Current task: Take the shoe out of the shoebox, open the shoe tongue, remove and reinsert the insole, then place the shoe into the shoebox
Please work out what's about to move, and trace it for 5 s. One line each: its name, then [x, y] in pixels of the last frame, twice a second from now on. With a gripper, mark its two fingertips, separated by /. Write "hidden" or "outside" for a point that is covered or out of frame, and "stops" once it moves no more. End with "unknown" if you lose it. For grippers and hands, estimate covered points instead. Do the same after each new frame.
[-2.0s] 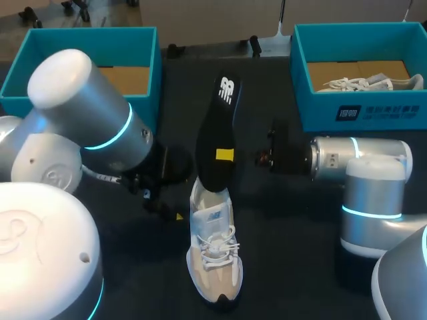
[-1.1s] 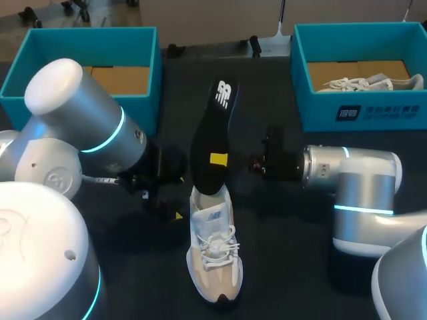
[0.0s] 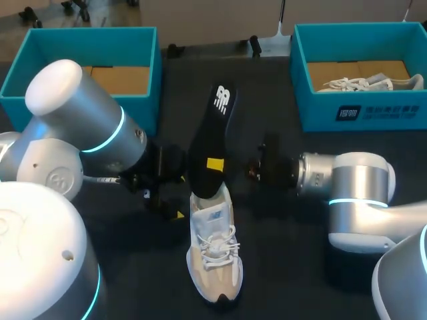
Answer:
black insole: [209, 143] [212, 146] [213, 151] [215, 162] [214, 172] [212, 176] [210, 175] [208, 173] stops
robot's right gripper: [207, 164]/[207, 163] [210, 167]/[210, 167] [210, 171]/[210, 171] [213, 184]/[213, 184] [212, 197]/[213, 196] [211, 201]/[212, 201] [211, 200]/[211, 199] [211, 197]/[211, 195] [210, 195]/[210, 192] [209, 195]/[209, 191] [203, 186]/[203, 182]

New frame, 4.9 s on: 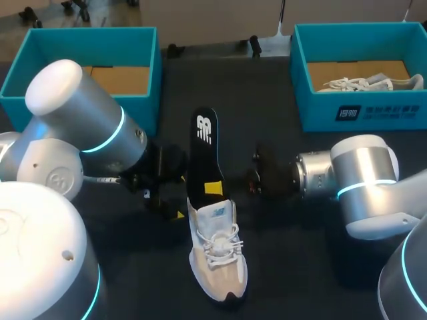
black insole: [207, 170] [207, 170] [211, 176] [213, 190] [211, 196] [208, 199] [208, 200] [210, 199] [211, 198] [213, 208] [214, 213]
robot's right gripper: [204, 189]/[204, 185] [200, 178]/[199, 175] [202, 178]/[202, 178] [205, 194]/[205, 194] [204, 205]/[204, 205] [198, 203]/[198, 201] [196, 197]/[196, 195] [198, 192]/[198, 189] [199, 182]/[199, 181] [203, 185]/[203, 185] [204, 202]/[204, 202]

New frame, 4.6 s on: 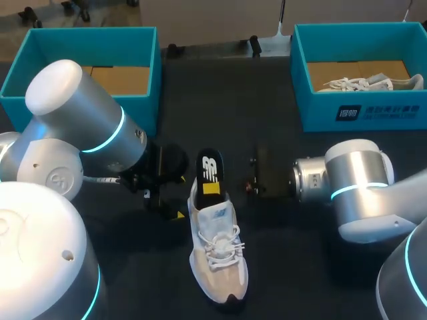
black insole: [213, 210] [214, 214] [214, 217] [214, 221] [216, 232] [217, 237] [217, 237] [217, 239] [217, 244] stops
robot's right gripper: [203, 189]/[203, 189] [204, 202]/[204, 202] [200, 195]/[201, 192] [200, 183]/[200, 182] [204, 190]/[204, 190] [202, 204]/[203, 204] [199, 197]/[201, 195] [204, 199]/[204, 199] [200, 208]/[202, 208] [197, 199]/[201, 197] [202, 200]/[202, 200]

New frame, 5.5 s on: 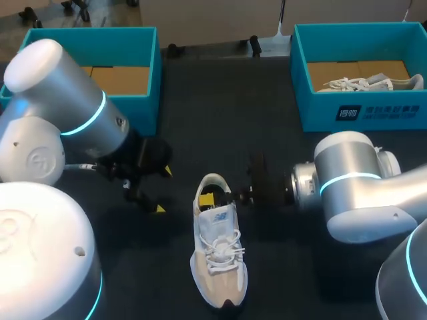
robot's left gripper: [167, 178]/[162, 210] [158, 175]/[153, 208] [153, 173]/[148, 205] [150, 170]/[144, 203] [145, 165]/[140, 197] [146, 158]/[141, 190] [132, 138]/[126, 169] [99, 108]/[91, 139] [69, 77]/[53, 109] [65, 67]/[46, 100] [52, 54]/[32, 85]
robot's right gripper: [199, 202]/[203, 201] [196, 198]/[207, 194] [197, 199]/[210, 196] [201, 194]/[216, 191] [205, 181]/[221, 179] [218, 158]/[234, 163] [230, 136]/[251, 145] [231, 123]/[250, 130] [231, 132]/[231, 132] [228, 139]/[228, 139] [204, 151]/[204, 151]

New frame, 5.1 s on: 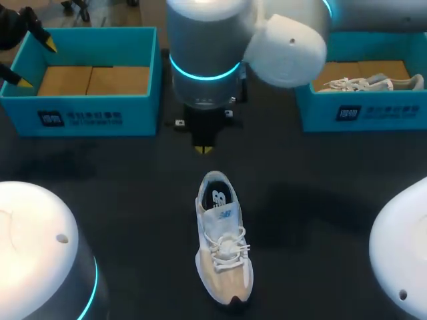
robot's right gripper: [203, 151]/[203, 151] [218, 175]/[218, 175] [223, 188]/[223, 188] [224, 199]/[224, 199] [220, 205]/[220, 205] [227, 208]/[227, 208] [218, 213]/[218, 213] [225, 208]/[225, 208] [218, 212]/[218, 212] [216, 208]/[216, 208] [216, 207]/[216, 207]

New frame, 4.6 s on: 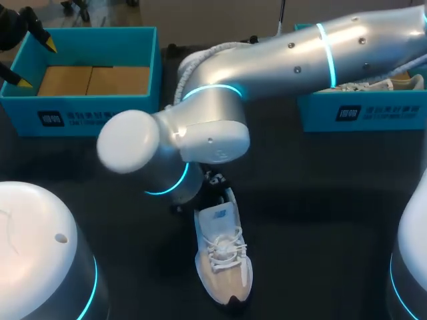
robot's right gripper: [216, 210]/[216, 210] [215, 205]/[215, 205] [226, 205]/[226, 205] [230, 209]/[230, 209] [228, 214]/[228, 214] [223, 215]/[223, 215] [230, 213]/[230, 213] [223, 217]/[223, 217] [226, 207]/[226, 207] [223, 218]/[229, 217] [213, 214]/[225, 211]

